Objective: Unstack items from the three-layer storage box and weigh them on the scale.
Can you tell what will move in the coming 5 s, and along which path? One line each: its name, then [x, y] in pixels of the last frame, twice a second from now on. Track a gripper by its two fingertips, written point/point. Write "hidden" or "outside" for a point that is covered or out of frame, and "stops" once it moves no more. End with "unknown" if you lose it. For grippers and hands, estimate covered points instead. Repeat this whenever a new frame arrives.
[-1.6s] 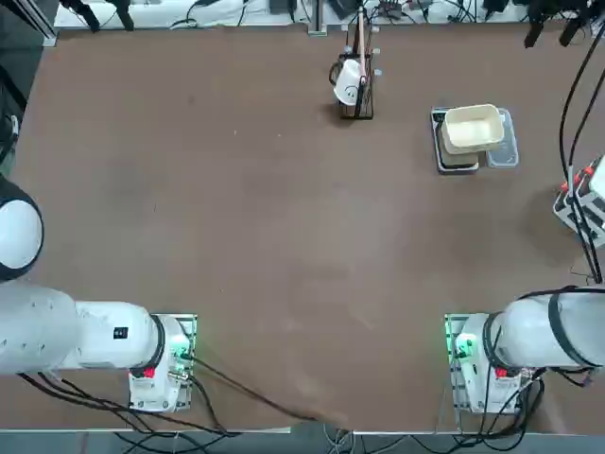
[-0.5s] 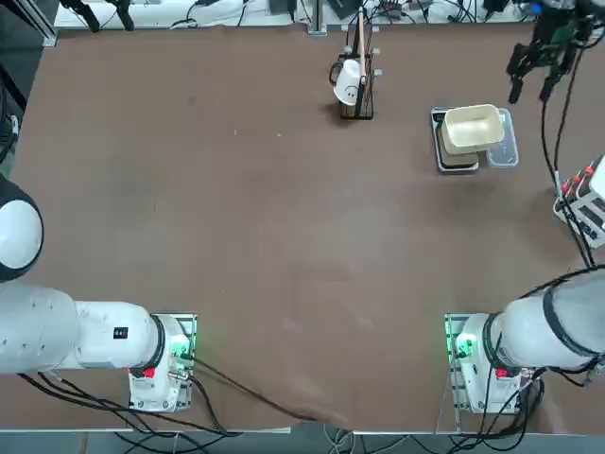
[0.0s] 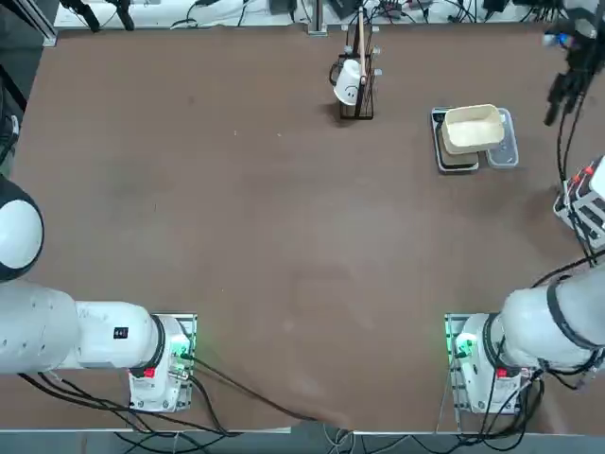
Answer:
clear drawer with red knob: [602, 184] [602, 184] [602, 184] [602, 184] [602, 184] [602, 184] [602, 184] [596, 178] [580, 166] [576, 162] [571, 159]
right gripper: [548, 124]/[562, 115] [562, 153]/[573, 145] [576, 182]/[583, 175] [576, 182]/[583, 175] [577, 182]/[583, 176] [578, 181]/[583, 176] [579, 180]/[583, 176] [572, 172]/[577, 168] [557, 158]/[562, 154] [554, 149]/[559, 146] [552, 141]/[557, 137]

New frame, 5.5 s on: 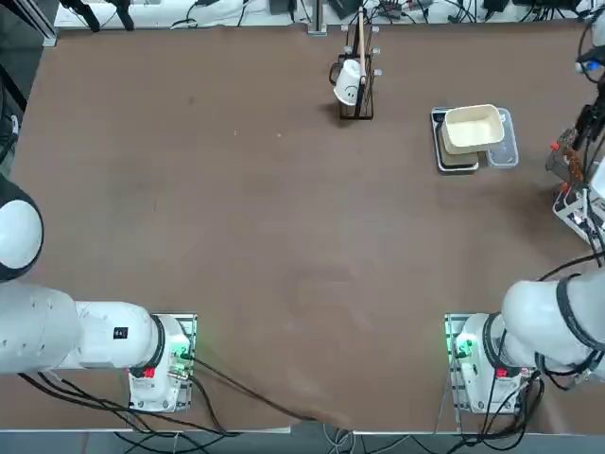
brown ginger-like piece: [574, 163] [575, 164] [578, 167] [579, 168] [577, 161] [574, 140] [544, 125] [486, 123] [468, 130] [461, 133] [461, 133]
right gripper: [575, 149]/[588, 140] [572, 162]/[585, 154] [566, 170]/[582, 162] [566, 171]/[583, 164] [566, 160]/[580, 154] [562, 137]/[577, 131] [533, 120]/[548, 116] [478, 115]/[493, 116] [466, 116]/[484, 119] [492, 120]/[508, 122] [533, 139]/[540, 135]

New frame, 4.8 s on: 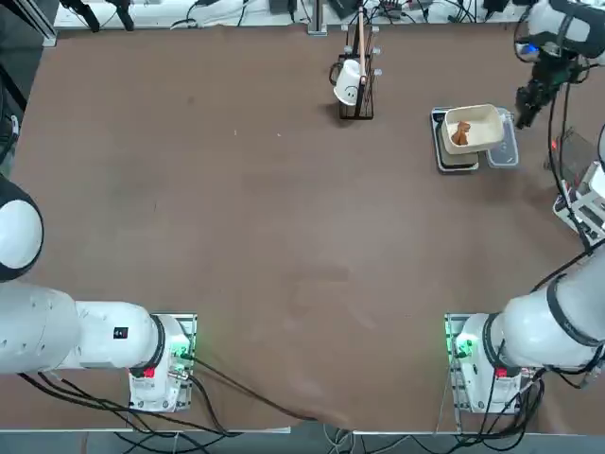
clear drawer with red knob: [569, 157] [569, 157] [569, 157] [589, 173] [597, 181] [600, 183] stops
right gripper: [519, 128]/[528, 125] [547, 149]/[552, 146] [547, 149]/[552, 146] [569, 162]/[574, 158] [579, 169]/[583, 166] [582, 172]/[586, 168] [585, 171]/[590, 167] [577, 152]/[583, 149] [563, 164]/[569, 161] [563, 175]/[570, 171] [564, 186]/[571, 181]

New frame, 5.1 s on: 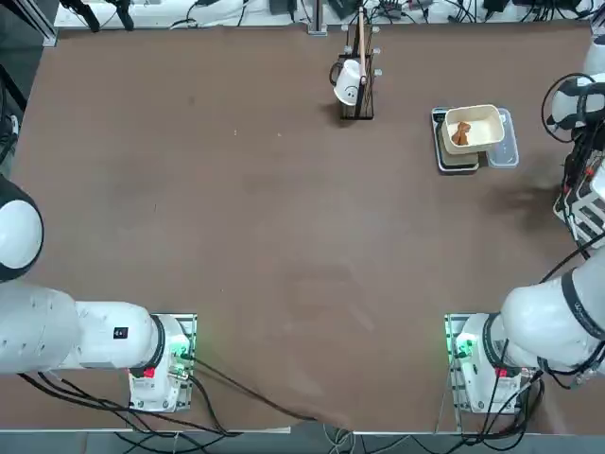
clear drawer with red knob: [592, 193] [587, 189] [583, 185] [579, 181] [570, 174] [562, 167] stops
white garlic bulb: hidden hidden hidden [578, 184] [570, 178] [562, 172] stops
right gripper: [564, 188]/[571, 184] [562, 183]/[567, 178] [559, 178]/[564, 173] [556, 172]/[561, 168] [547, 165]/[552, 161] [539, 158]/[544, 154] [544, 147]/[549, 143] [562, 164]/[575, 156] [561, 170]/[574, 162] [560, 176]/[573, 168] [560, 181]/[572, 173]

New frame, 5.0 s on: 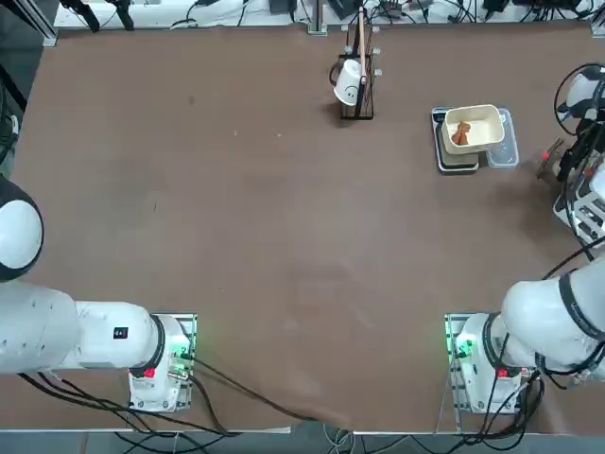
clear drawer with red knob: [562, 167] [562, 167] [562, 167] [562, 167] [562, 167] [562, 167] [562, 168] [564, 170] [576, 180] [584, 186] [588, 190]
white garlic bulb: [562, 172] [567, 158] [543, 115] [482, 116] [472, 127] [475, 126] stops
right gripper: [560, 181]/[572, 173] [563, 165]/[576, 158] [536, 123]/[551, 116] [475, 119]/[491, 120] [485, 119]/[505, 120] [524, 130]/[537, 126] [544, 148]/[550, 145] [536, 164]/[541, 161] [548, 177]/[553, 173] [551, 175]/[556, 172] [549, 169]/[554, 166]

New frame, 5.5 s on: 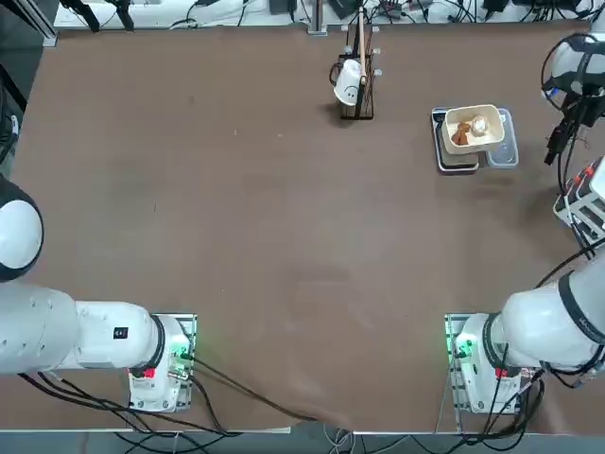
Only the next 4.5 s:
clear drawer with red knob: [580, 201] [580, 201] [580, 201] [580, 201] [579, 199] [578, 198] [574, 194] [560, 182] [554, 176] [554, 176]
right gripper: [547, 164]/[552, 160] [551, 178]/[557, 174] [557, 191]/[563, 186] [556, 194]/[562, 189] [556, 192]/[562, 187] [556, 190]/[561, 186] [552, 184]/[557, 181] [540, 171]/[545, 167] [534, 165]/[540, 161] [531, 165]/[542, 159]

